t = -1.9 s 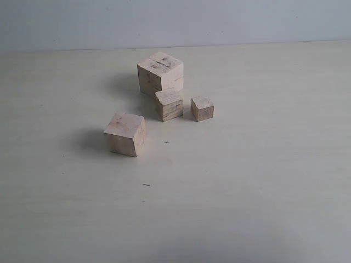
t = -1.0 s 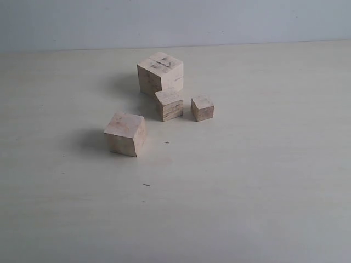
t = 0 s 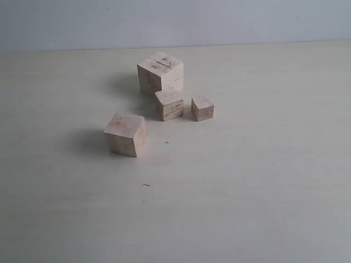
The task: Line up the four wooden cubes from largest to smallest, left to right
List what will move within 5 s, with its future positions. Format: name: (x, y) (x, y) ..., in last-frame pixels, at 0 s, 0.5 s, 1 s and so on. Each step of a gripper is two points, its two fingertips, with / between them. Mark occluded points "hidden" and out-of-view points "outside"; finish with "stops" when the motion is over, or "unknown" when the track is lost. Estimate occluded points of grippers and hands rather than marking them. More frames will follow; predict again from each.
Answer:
largest wooden cube: (161, 76) (161, 76) (161, 76) (161, 76) (161, 76) (161, 76) (142, 68) (117, 58) (95, 114) (87, 122) (93, 128)
second-largest wooden cube: (126, 134) (126, 134) (126, 134) (126, 134) (126, 134) (126, 134) (126, 134) (126, 134) (132, 133) (144, 131) (146, 131)
second-smallest wooden cube: (169, 104) (169, 104) (169, 104) (169, 104) (169, 104) (169, 104) (171, 107) (172, 111) stops
robot's right gripper: outside (253, 56)/(254, 56) (168, 35)/(199, 34) (144, 56)/(174, 39) (143, 69)/(170, 54) (150, 84)/(175, 64) (153, 82)/(173, 66) (132, 60)/(149, 40) (79, 129)/(84, 97) (94, 130)/(100, 101) (92, 135)/(98, 106)

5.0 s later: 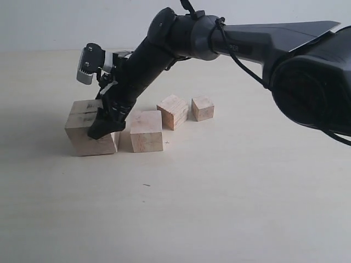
second-largest wooden cube: (146, 131) (146, 131) (146, 131) (146, 131) (146, 131) (147, 130) (148, 129) (145, 128) (138, 130) (132, 133) (129, 132)
robot's right gripper: (91, 135)/(97, 107) (90, 135)/(101, 101) (77, 106)/(90, 70) (129, 124)/(134, 87) (137, 139)/(142, 103) (145, 141)/(151, 108) (144, 136)/(148, 115) (143, 135)/(147, 113) (132, 138)/(134, 115) (127, 139)/(129, 116) (123, 140)/(126, 118)

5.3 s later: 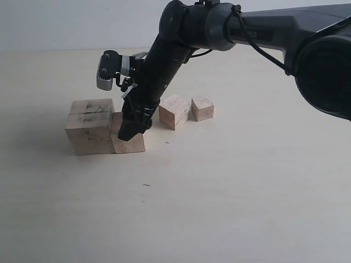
second-smallest wooden cube: (174, 112) (174, 112) (174, 112) (174, 112) (174, 112) (175, 113) (175, 113) (171, 119) (163, 126) (158, 127) (156, 128)
robot's right gripper: (123, 140)/(126, 117) (123, 147)/(128, 118) (116, 127)/(126, 93) (153, 93)/(174, 62) (161, 105)/(184, 80) (162, 117)/(185, 93) (161, 121)/(182, 101) (169, 126)/(179, 109) (163, 138)/(166, 121) (159, 138)/(154, 118) (156, 144)/(153, 125)

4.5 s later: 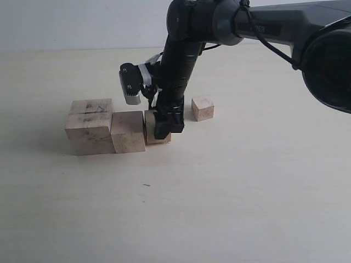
robot's right gripper: (159, 138)/(154, 118) (156, 144)/(153, 125) (153, 144)/(152, 125) (152, 145)/(152, 124) (145, 151)/(151, 117) (142, 126)/(152, 92) (172, 95)/(193, 67) (189, 82)/(222, 68) (187, 110)/(220, 98) (192, 114)/(216, 104) (194, 113)/(214, 105)

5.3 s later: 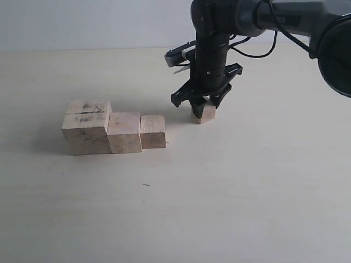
smallest wooden cube: (204, 110) (190, 106) (190, 122) (183, 130) (177, 131) stops
robot's right gripper: (198, 116)/(215, 107) (188, 114)/(193, 100) (193, 130)/(193, 115) (186, 139)/(184, 124) (180, 139)/(178, 124) (179, 140)/(177, 124) (178, 149)/(178, 127) (177, 136)/(182, 109) (183, 106)/(198, 87) (191, 95)/(192, 95) (214, 36)/(214, 36)

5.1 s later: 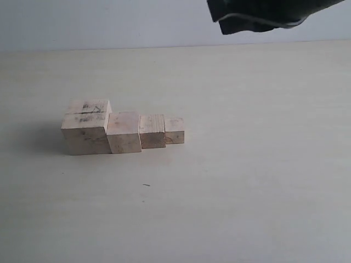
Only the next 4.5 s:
robot's right gripper: (222, 25)/(222, 25) outside outside outside outside outside outside stops

